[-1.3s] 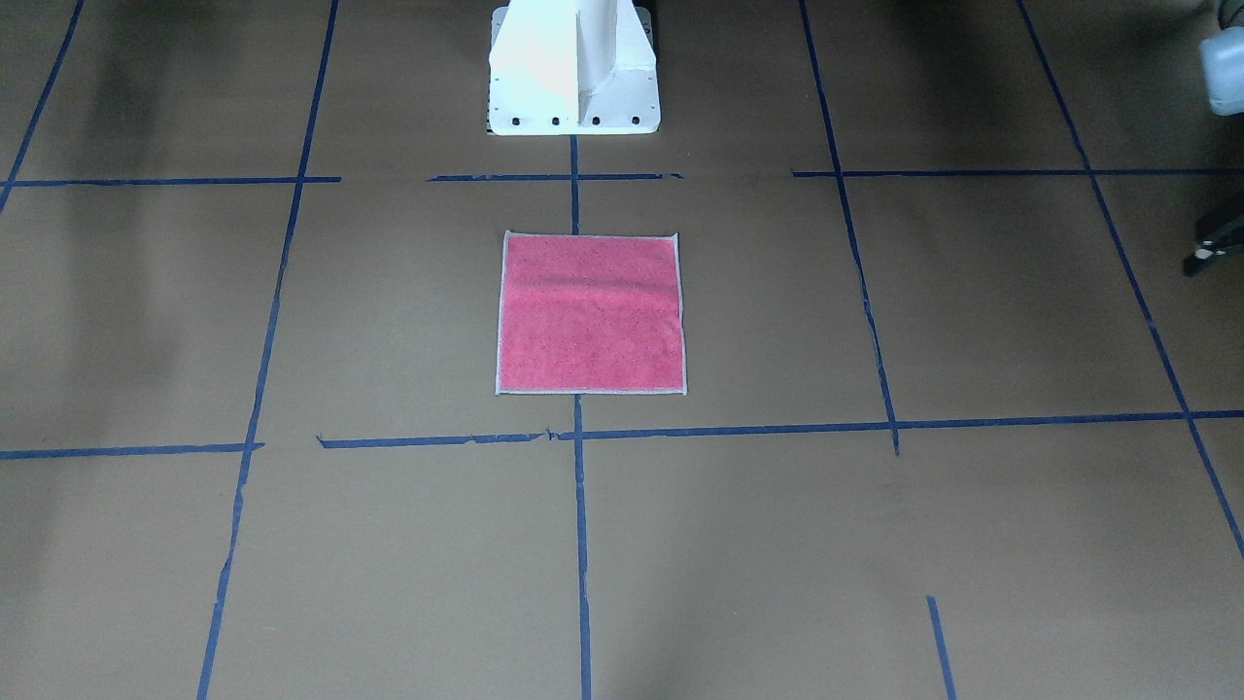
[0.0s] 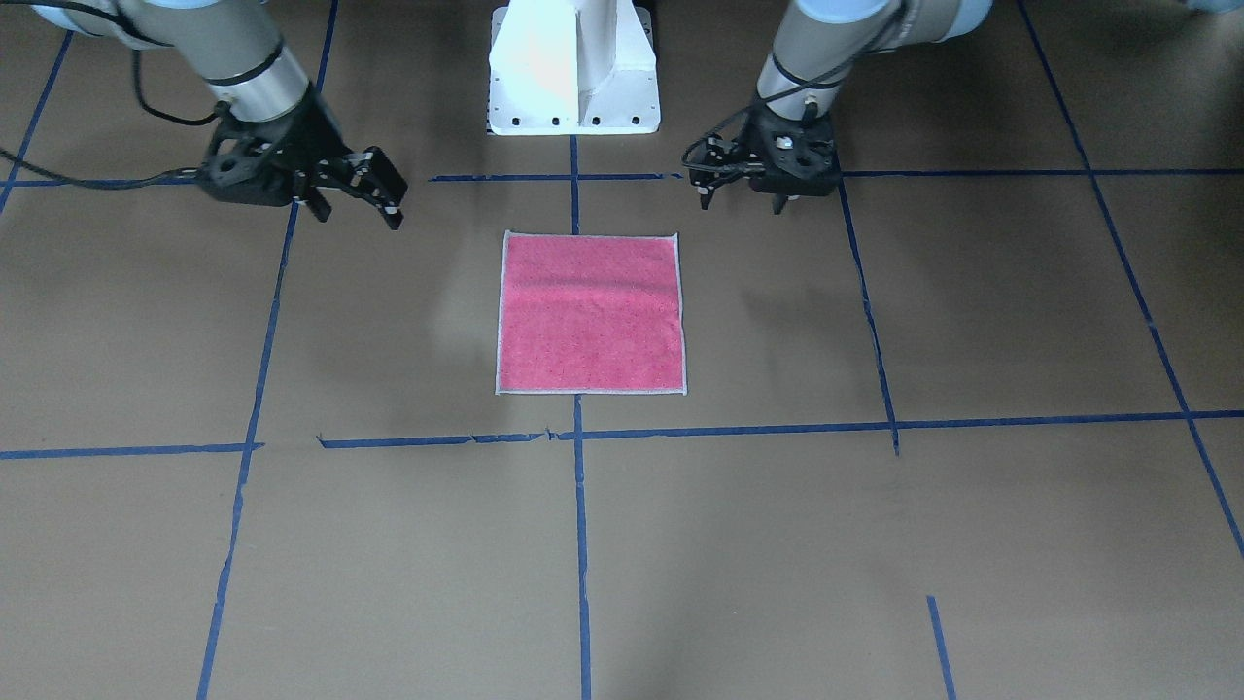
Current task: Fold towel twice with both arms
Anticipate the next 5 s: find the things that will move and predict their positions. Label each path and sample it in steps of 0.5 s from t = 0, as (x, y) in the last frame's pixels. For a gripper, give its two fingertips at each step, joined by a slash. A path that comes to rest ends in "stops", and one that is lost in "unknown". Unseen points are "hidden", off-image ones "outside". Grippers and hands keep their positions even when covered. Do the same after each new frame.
robot's left gripper: (776, 214)/(709, 209) (718, 196)/(658, 201) (689, 229)/(648, 238) (685, 239)/(653, 247) (685, 240)/(655, 248) (681, 240)/(657, 246) (677, 242)/(659, 246) (667, 242)/(666, 242) stops
robot's right gripper: (394, 225)/(327, 219) (491, 212)/(438, 197) (510, 213)/(461, 196) (511, 213)/(461, 195) (510, 213)/(460, 195) (509, 213)/(459, 195) (508, 213)/(458, 195) (510, 213)/(462, 195) (515, 229)/(476, 208) (524, 246)/(499, 229) (525, 246)/(505, 233)

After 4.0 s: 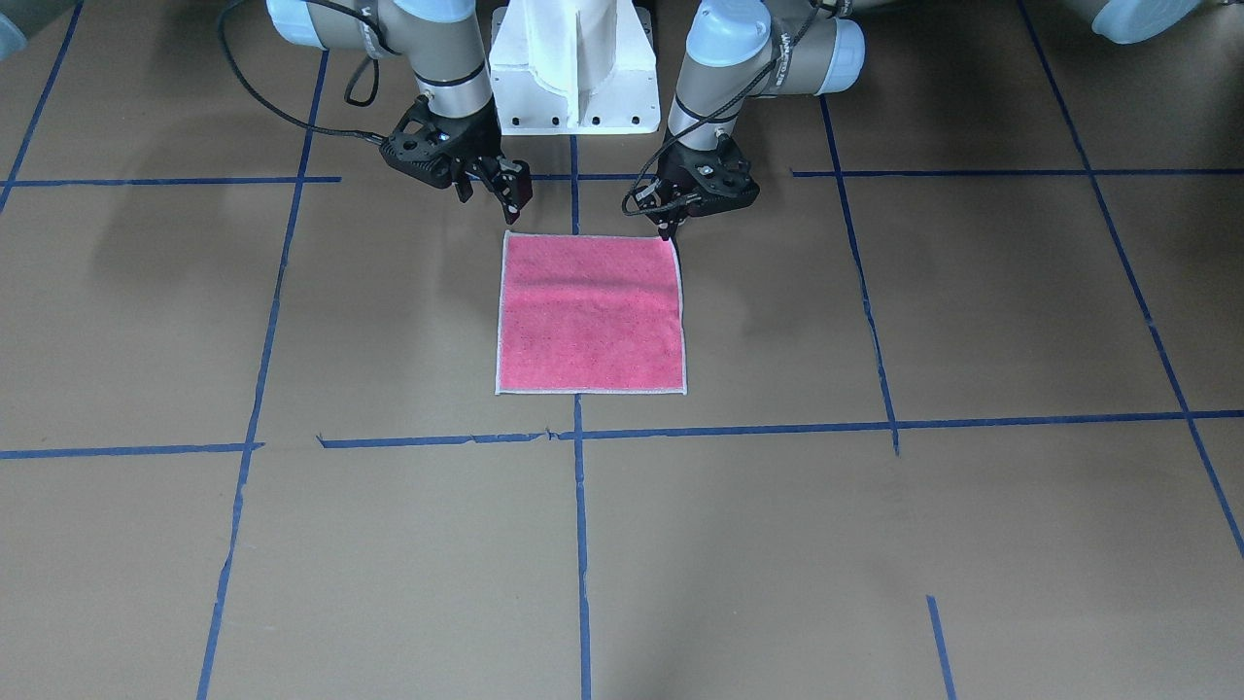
pink and grey towel: (591, 313) (591, 313) (591, 313) (589, 297) (587, 273) (586, 262) (588, 277) (590, 291) (591, 303) stops
robot's left gripper: (665, 240)/(665, 240) (665, 239)/(664, 239) (665, 239)/(665, 239) (665, 239)/(664, 239) (657, 208)/(657, 208) (647, 166)/(646, 167) (664, 215)/(663, 215) (668, 246)/(668, 246) (678, 281)/(672, 283) (733, 326)/(679, 341) (721, 298)/(657, 307)
robot's right gripper: (515, 229)/(476, 208) (524, 246)/(499, 229) (525, 246)/(505, 233) (516, 240)/(515, 240) (508, 214)/(507, 214) (497, 189)/(496, 189) (494, 224)/(494, 224) (507, 282)/(507, 282) (510, 316)/(508, 314) (527, 369)/(487, 345) (480, 377)/(414, 351)

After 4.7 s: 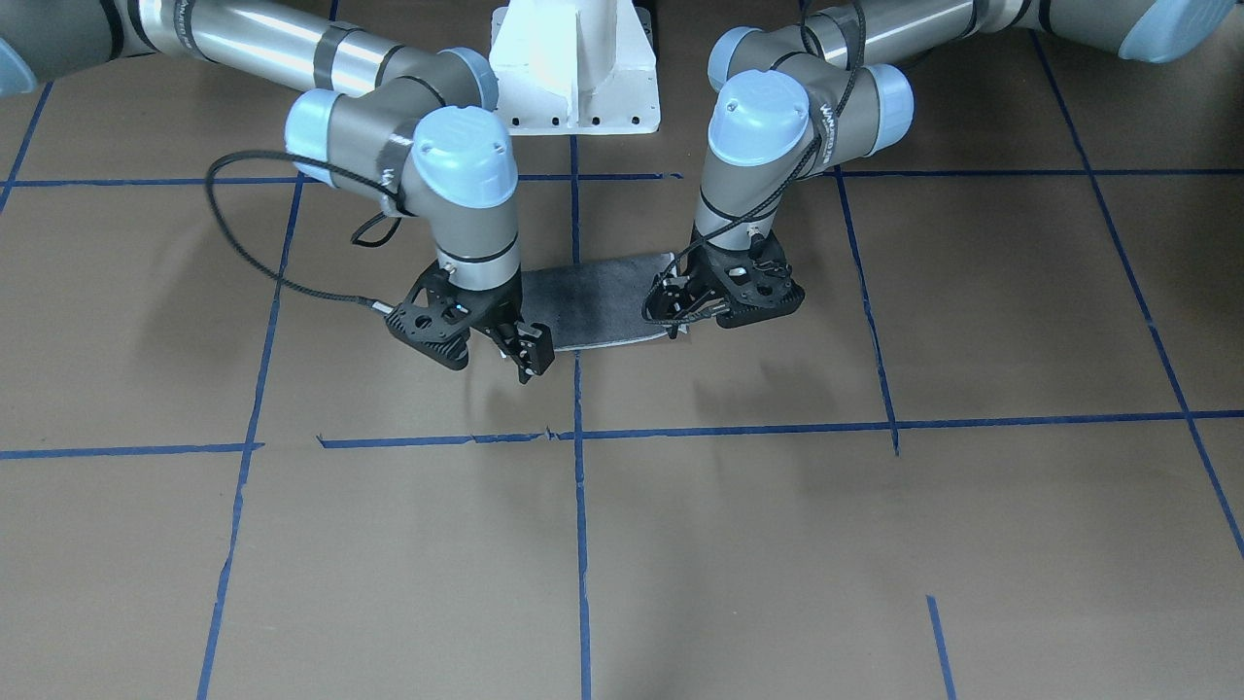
pink and grey towel: (589, 307) (589, 307) (589, 307) (589, 307) (589, 307) (589, 307) (586, 307) (576, 311) (555, 324) (535, 336) (535, 338)
robot's left gripper: (738, 320)/(673, 336) (712, 288)/(649, 295) (689, 268)/(634, 278) (683, 268)/(642, 276) (681, 268)/(645, 275) (675, 269)/(649, 274) (660, 267)/(657, 268) (609, 259)/(609, 259) (530, 282)/(530, 282) (490, 306)/(490, 306) (502, 336)/(494, 338)
robot's right gripper: (523, 376)/(468, 345) (440, 373)/(370, 353) (338, 363)/(260, 354) (325, 358)/(247, 350) (325, 358)/(247, 350) (328, 356)/(250, 349) (331, 355)/(253, 348) (324, 353)/(247, 346) (299, 356)/(221, 351) (283, 359)/(203, 355) (282, 360)/(203, 356)

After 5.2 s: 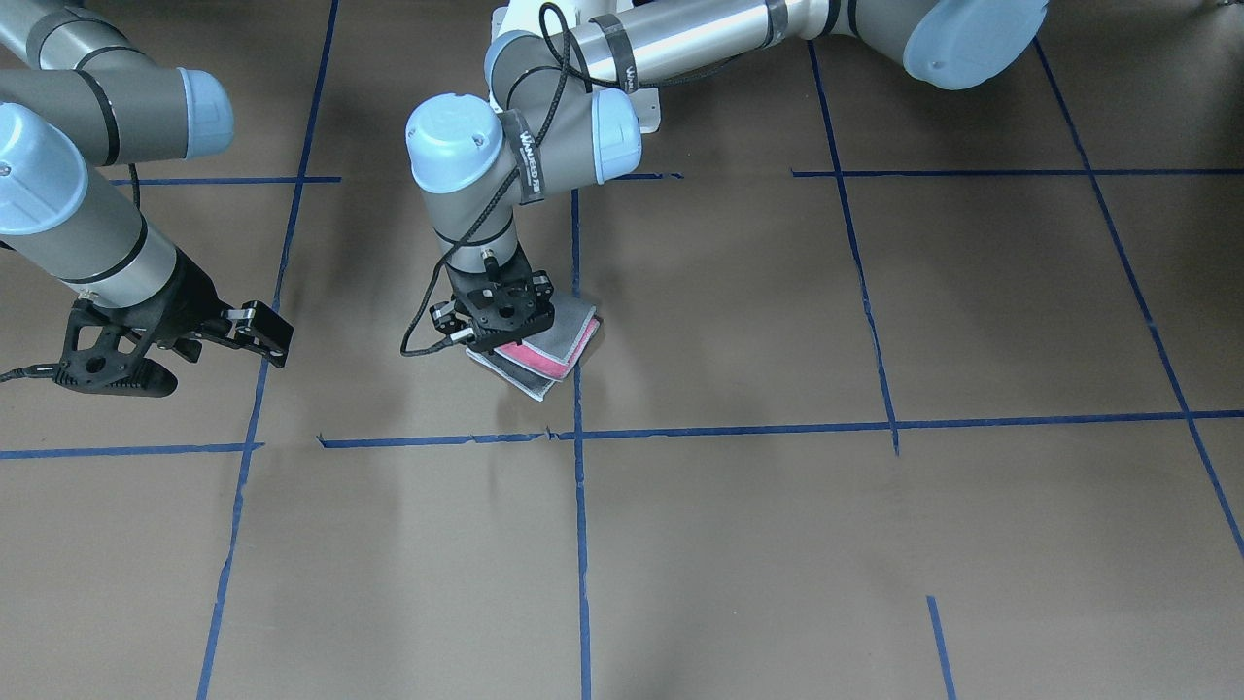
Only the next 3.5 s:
robot's left gripper: (515, 345)/(492, 352) (542, 336)/(468, 351) (665, 359)/(588, 359) (928, 391)/(849, 371) (1215, 375)/(1131, 346) outside outside outside
robot's right gripper: (282, 360)/(203, 356) (264, 363)/(183, 361) (133, 340)/(37, 347) outside outside outside stops

